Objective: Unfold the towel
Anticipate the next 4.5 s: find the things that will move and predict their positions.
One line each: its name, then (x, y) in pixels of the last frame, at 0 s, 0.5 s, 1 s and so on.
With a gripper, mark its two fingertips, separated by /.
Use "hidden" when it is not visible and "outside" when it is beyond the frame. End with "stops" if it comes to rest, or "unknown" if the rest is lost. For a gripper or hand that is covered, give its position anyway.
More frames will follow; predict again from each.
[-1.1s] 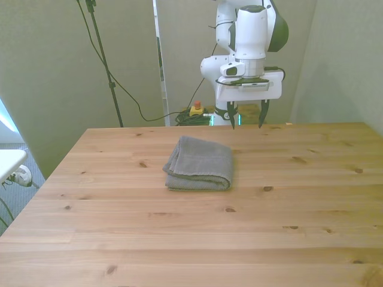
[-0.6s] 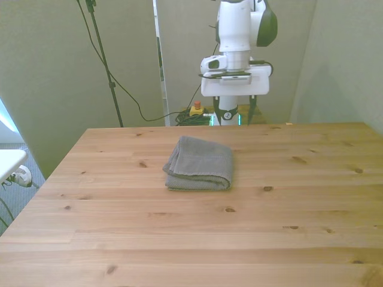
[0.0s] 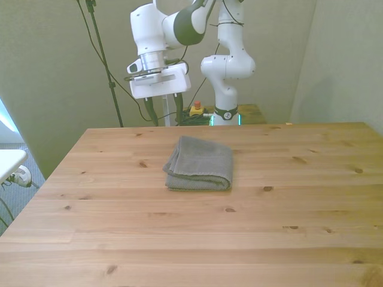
gray towel: (200, 164) (200, 164) (200, 164) (200, 164) (200, 164) (200, 162) (210, 161) (227, 164) (230, 168) (232, 172)
gripper: (158, 124)/(178, 122) (168, 140)/(188, 133) (179, 146)/(199, 138) (182, 148)/(200, 140) (187, 146)/(196, 142) (189, 137)/(190, 137) (230, 125)/(230, 125) (260, 129)/(260, 129) (258, 135)/(261, 133) (251, 138)/(265, 132)

